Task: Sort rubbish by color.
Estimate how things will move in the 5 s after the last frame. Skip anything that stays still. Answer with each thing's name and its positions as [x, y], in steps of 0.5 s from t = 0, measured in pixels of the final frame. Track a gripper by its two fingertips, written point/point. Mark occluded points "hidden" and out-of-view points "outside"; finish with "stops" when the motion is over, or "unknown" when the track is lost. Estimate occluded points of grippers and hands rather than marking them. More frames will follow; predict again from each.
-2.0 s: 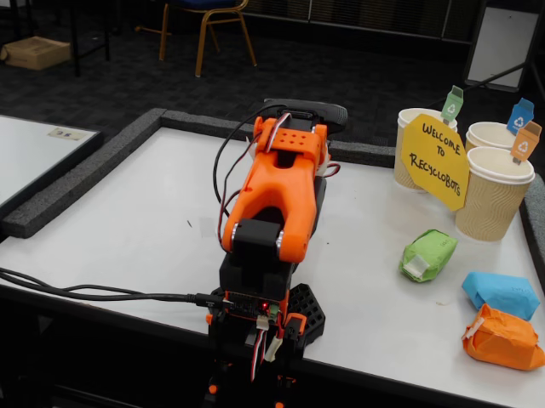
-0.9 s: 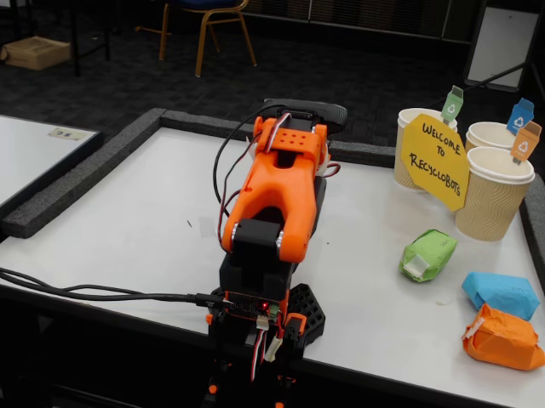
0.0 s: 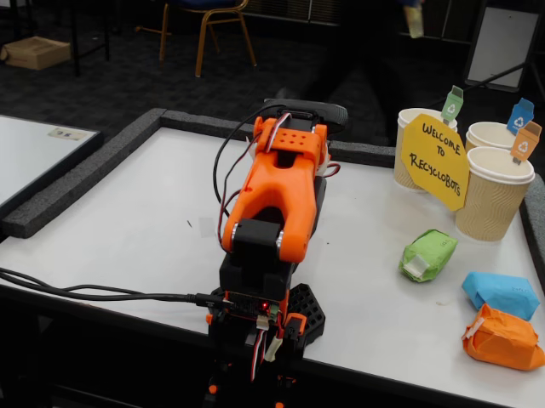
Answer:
gripper: [300, 214]/[301, 212] [300, 214]/[301, 212] [300, 214]/[301, 212] [300, 214]/[301, 212] [300, 214]/[301, 212] [300, 213]/[300, 213] [312, 194]/[314, 189] [341, 141]/[345, 133] [383, 119]/[390, 111] [400, 147]/[408, 140] [423, 151]/[433, 145]

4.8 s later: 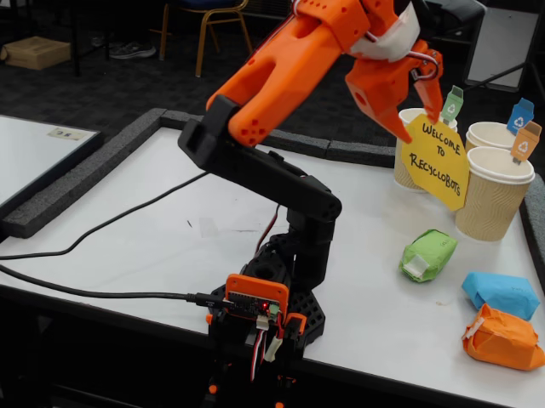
green paper wad: [428, 256] [428, 256] [428, 256] [428, 256] [428, 256] [428, 256] [436, 257] [441, 254] [442, 202] [446, 159] [458, 129]
gripper: [414, 145]/[423, 138] [448, 160]/[460, 152] [454, 173]/[467, 166] [485, 207]/[497, 198] [466, 243]/[468, 232] [446, 252]/[435, 239] [436, 276]/[424, 264] [441, 270]/[437, 267] [441, 220]/[437, 216] [438, 176]/[436, 172] [456, 157]/[453, 153]

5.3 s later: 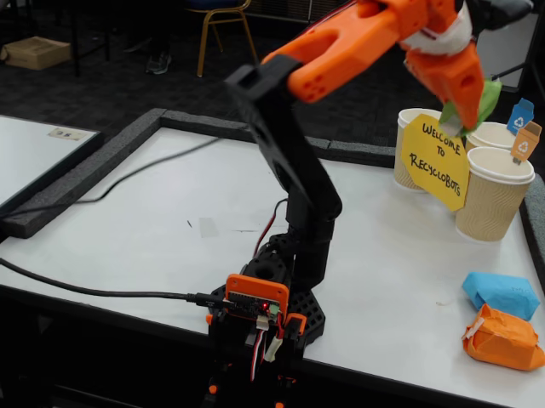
green paper wad: [470, 107] [437, 83] [430, 88] [435, 84] hidden hidden hidden hidden hidden hidden hidden
gripper: [472, 125]/[469, 122] [441, 96]/[437, 93] [439, 102]/[435, 100] [450, 83]/[446, 81] [455, 75]/[440, 65] [455, 79]/[450, 75] [433, 87]/[433, 87] [417, 85]/[417, 85] [407, 90]/[407, 90] [428, 106]/[428, 106] [473, 138]/[473, 138]

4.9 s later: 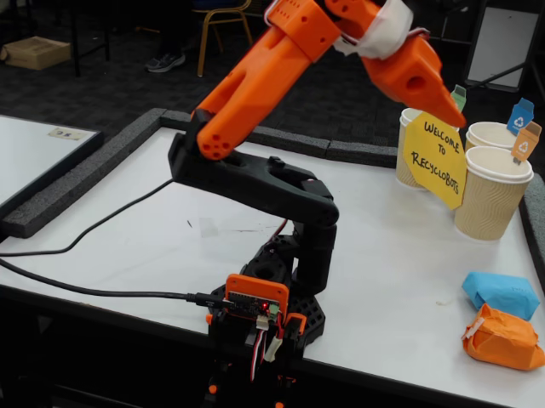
blue paper wad: [501, 295] [501, 295] [501, 295] [501, 295] [501, 295] [501, 295] [502, 297] [495, 268] [476, 186] [450, 111] [416, 44]
gripper: [463, 127]/[463, 127] [483, 177]/[483, 177] [484, 209]/[484, 209] [483, 258]/[483, 258] [514, 269]/[514, 269] [510, 281]/[509, 265] [496, 315]/[496, 293] [490, 310]/[490, 305] [475, 214]/[474, 209] [462, 121]/[459, 116] [427, 59]/[423, 56]

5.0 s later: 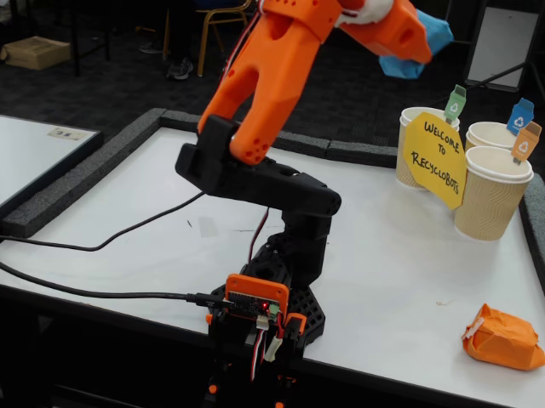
blue paper wad: [416, 44] [430, 42] [444, 40] [468, 46] [498, 74] [505, 85] [496, 129] [497, 148] stops
gripper: [427, 59]/[423, 56] [416, 45]/[411, 41] [439, 31]/[434, 28] [485, 59]/[481, 56] [516, 82]/[512, 79] [520, 94]/[517, 91] [522, 94]/[506, 81] [513, 117]/[513, 117] [484, 61]/[484, 61] [424, 88]/[424, 88] [415, 90]/[415, 90]

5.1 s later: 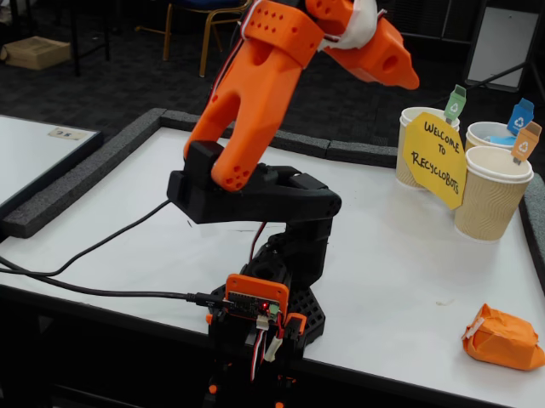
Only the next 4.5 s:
gripper: [417, 86]/[417, 86] [427, 66]/[427, 65] [469, 102]/[469, 102] [530, 180]/[530, 180] [496, 220]/[496, 220] [471, 235]/[471, 235] [495, 234]/[495, 234] [527, 270]/[527, 270] [520, 297]/[520, 296] [515, 316]/[524, 296]

